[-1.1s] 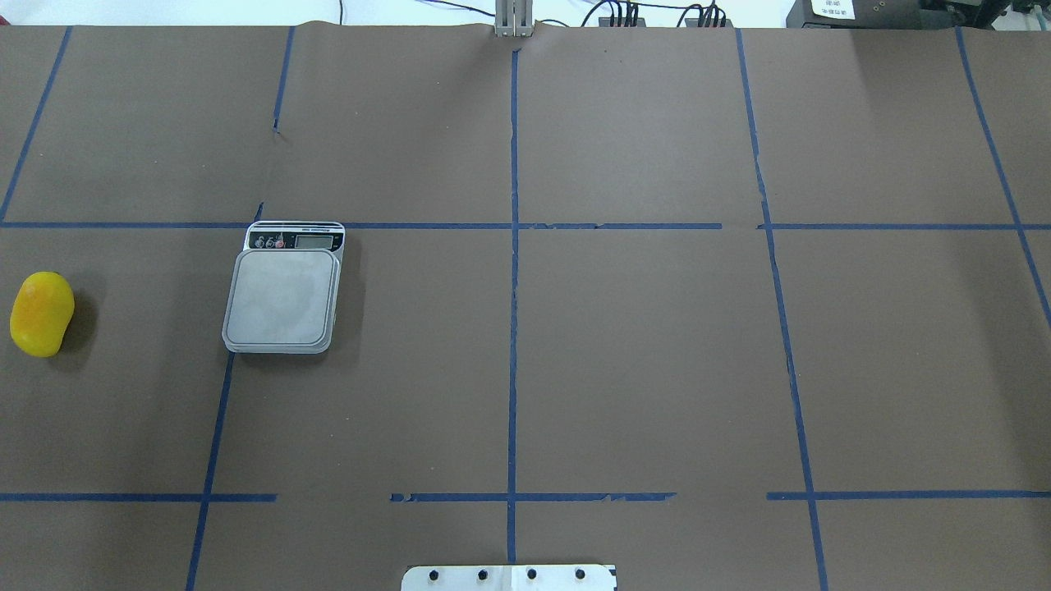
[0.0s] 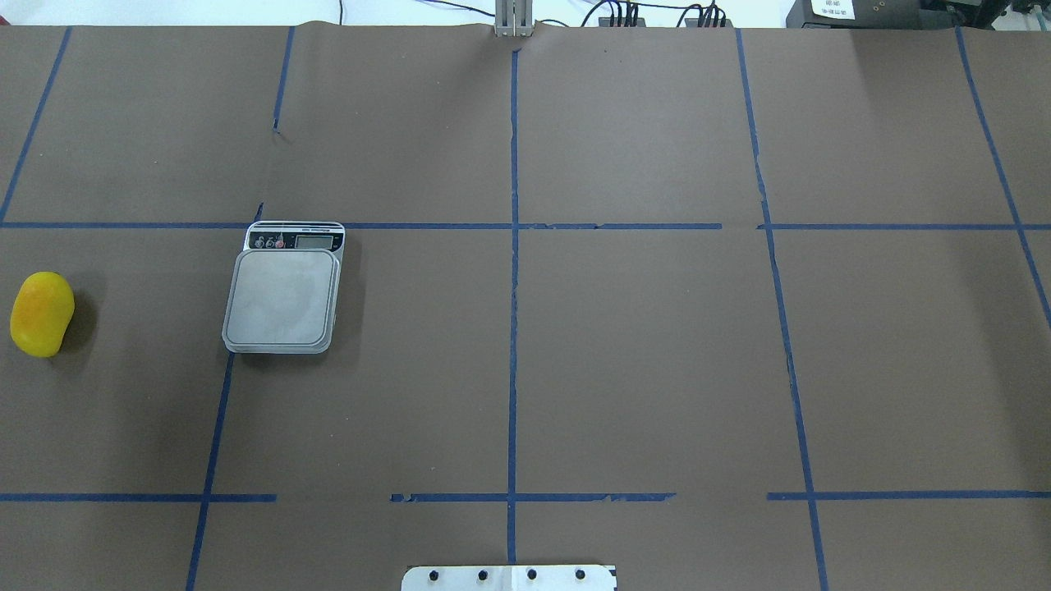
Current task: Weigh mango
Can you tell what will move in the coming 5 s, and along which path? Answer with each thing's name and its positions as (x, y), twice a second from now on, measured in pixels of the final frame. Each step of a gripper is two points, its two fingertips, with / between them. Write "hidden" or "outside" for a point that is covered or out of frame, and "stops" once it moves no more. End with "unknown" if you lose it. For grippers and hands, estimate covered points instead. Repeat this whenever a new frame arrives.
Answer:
yellow mango: (43, 314) (43, 314) (43, 314) (43, 313) (38, 307) (34, 300) (33, 294) (123, 287) (213, 280) (276, 277) (276, 277)
black robot gripper: outside outside outside (7, 320)/(39, 315) (4, 314)/(41, 311) (2, 308)/(42, 306) (3, 302)/(46, 302) (95, 295)/(140, 293) (187, 287)/(235, 285) (250, 282)/(301, 280) (212, 260)/(282, 255)

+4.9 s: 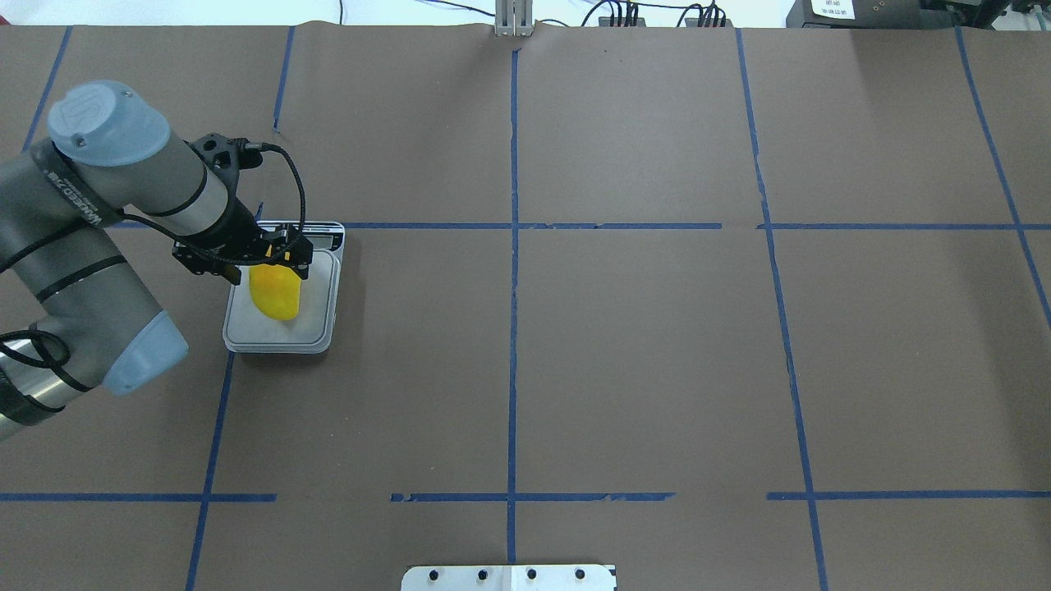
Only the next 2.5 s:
black robot gripper: (236, 279)/(305, 274) (132, 199)/(205, 195) outside outside outside outside

